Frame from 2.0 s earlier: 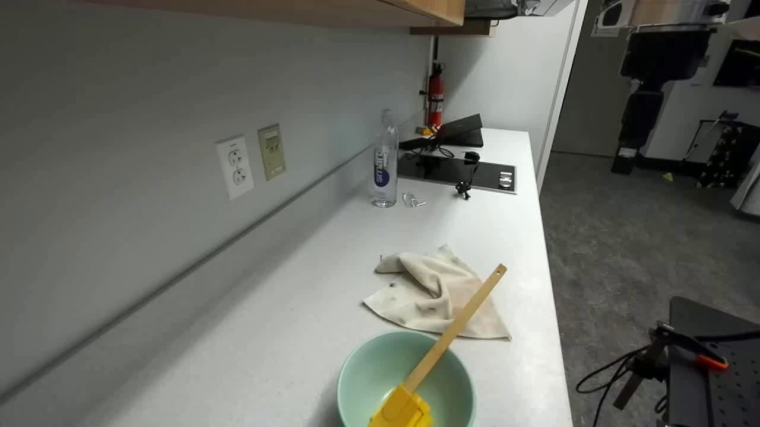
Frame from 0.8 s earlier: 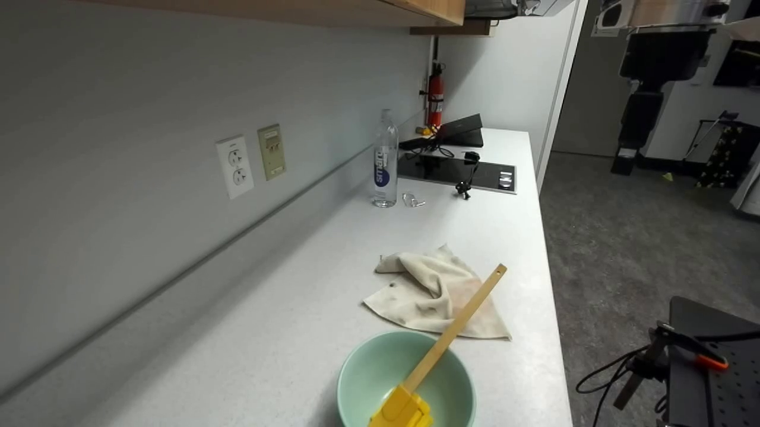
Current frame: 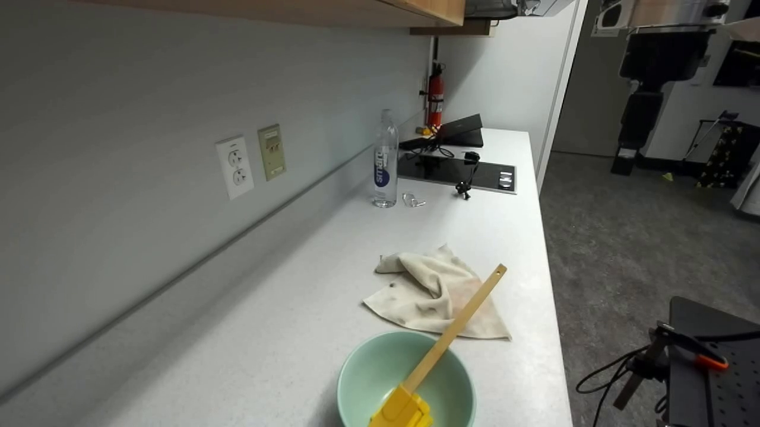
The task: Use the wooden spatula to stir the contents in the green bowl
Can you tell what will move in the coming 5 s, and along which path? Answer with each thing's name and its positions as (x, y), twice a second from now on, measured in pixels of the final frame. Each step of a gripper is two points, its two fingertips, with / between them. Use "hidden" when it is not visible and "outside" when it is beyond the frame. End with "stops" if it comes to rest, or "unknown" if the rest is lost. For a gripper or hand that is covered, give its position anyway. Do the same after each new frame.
gripper: (627, 156)/(621, 173) (627, 156)/(621, 173) (627, 156)/(621, 173) (627, 156)/(621, 173) (622, 162)/(620, 181) (585, 181)/(590, 206) (554, 209)/(583, 242) (550, 218)/(587, 253) (552, 220)/(600, 245) (549, 222)/(600, 242) (545, 223)/(595, 244)

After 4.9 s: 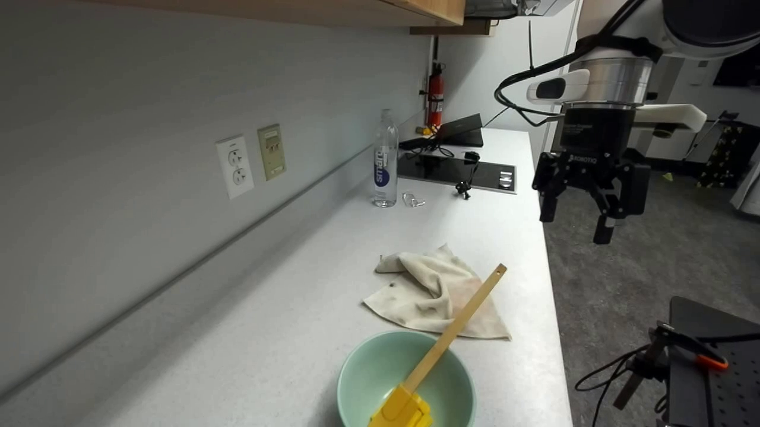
wooden spatula with yellow head: (435, 355) (435, 355) (435, 355) (435, 355) (435, 355) (435, 355) (435, 355) (435, 355) (438, 361) (434, 359) (422, 343)
gripper: (549, 223)/(600, 243) (523, 224)/(573, 251) (488, 231)/(540, 263) (468, 265)/(526, 300) (464, 273)/(523, 307) (465, 273)/(524, 308) (456, 279)/(511, 313) (462, 290)/(511, 319) (476, 297)/(495, 308) (479, 296)/(488, 302) (466, 273)/(475, 279)

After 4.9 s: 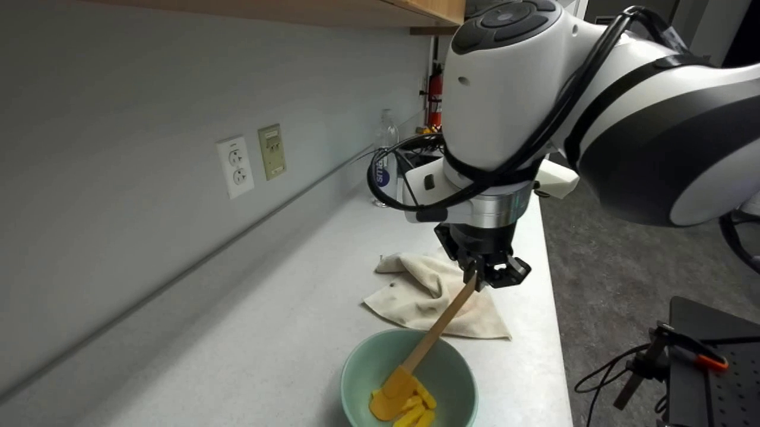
wooden spatula with yellow head: (424, 346) (416, 333) (411, 345) (414, 333) (410, 279) (403, 261) (398, 283) (394, 317) (396, 346) (415, 364) (423, 357)
green bowl: (408, 387) (402, 375) (394, 376) (397, 372) stops
yellow toy fries: (405, 406) (400, 394) (391, 397) (395, 390) stops
gripper: (470, 280)/(479, 286) (460, 264)/(468, 270) (450, 278)/(459, 284) (455, 272)/(464, 277) (448, 204)/(458, 210) (449, 189)/(458, 194) (446, 214)/(456, 219) (441, 260)/(452, 266) (449, 267)/(459, 273) (467, 289)/(478, 296) (474, 283)/(485, 289)

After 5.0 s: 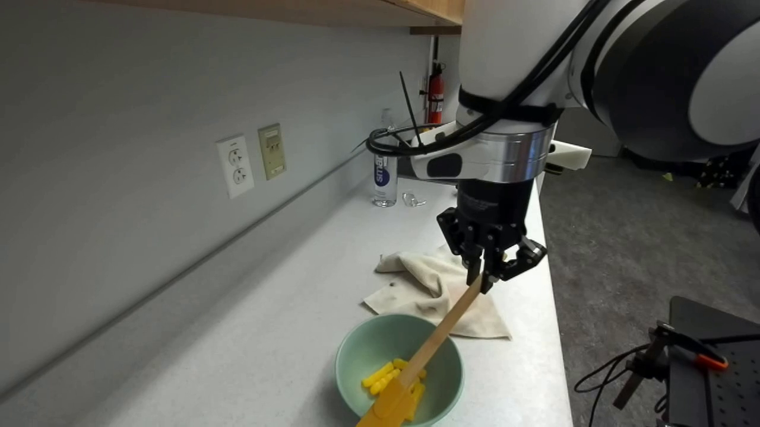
wooden spatula with yellow head: (423, 357) (422, 347) (422, 349) (420, 350) (420, 350) (420, 351) (420, 351) (421, 344) (429, 323) (427, 319) (421, 326)
gripper: (474, 283)/(485, 289) (474, 273)/(484, 279) (476, 275)/(486, 282) (476, 278)/(486, 284) (476, 277)/(486, 283) (476, 279)/(486, 285) (476, 279)/(486, 285) (476, 277)/(486, 283) (477, 249)/(486, 255) (476, 250)/(485, 255) (448, 262)/(457, 266)

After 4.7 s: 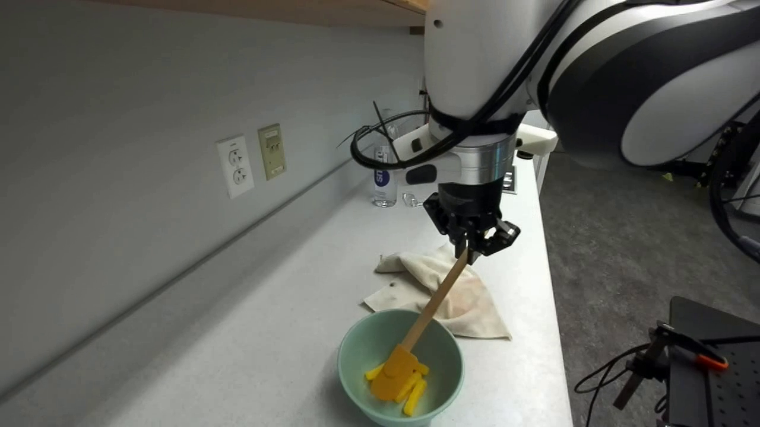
wooden spatula with yellow head: (422, 324) (421, 329) (421, 334) (414, 339) (403, 330) (406, 310) (409, 317) (399, 319) (388, 308) (394, 304) (402, 313)
green bowl: (400, 368) (400, 368) (400, 368) (399, 368) (395, 370) (395, 370) (394, 367) (392, 366) (383, 366) stops
gripper: (462, 255)/(471, 259) (445, 263)/(454, 268) (449, 255)/(458, 258) (440, 262)/(450, 266) (435, 256)/(444, 260) (434, 234)/(443, 238) (436, 239)/(445, 242) (434, 250)/(443, 254) (423, 237)/(432, 243) (424, 236)/(433, 241) (432, 229)/(442, 232)

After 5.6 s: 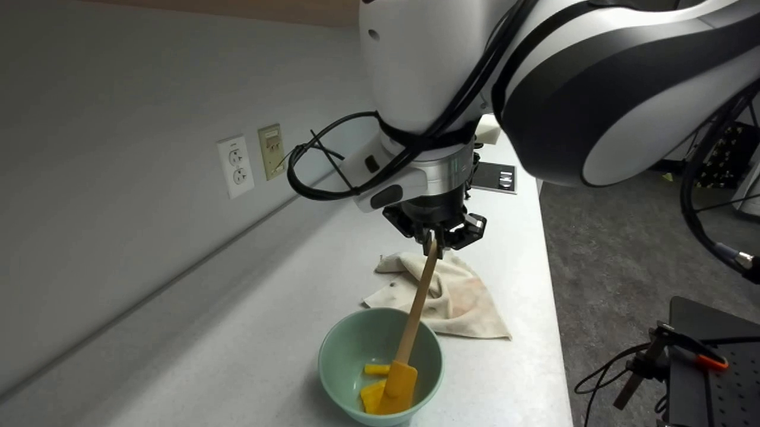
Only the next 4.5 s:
wooden spatula with yellow head: (411, 331) (394, 310) (385, 302) (389, 314) (393, 325) (398, 351) (391, 338) (381, 325) (371, 317) (375, 314)
green bowl: (381, 366) (381, 366) (381, 366) (381, 366) (381, 366) (377, 384) stops
yellow toy fries: (387, 389) (386, 390) (386, 390) (387, 391) (387, 391) (388, 408) stops
gripper: (429, 250)/(439, 253) (421, 237)/(430, 242) (415, 228)/(424, 232) (414, 228)/(423, 233) (421, 253)/(430, 257) (430, 279)/(440, 283) (427, 265)/(436, 270) (427, 248)/(436, 253) (422, 243)/(431, 248) (428, 240)/(437, 245)

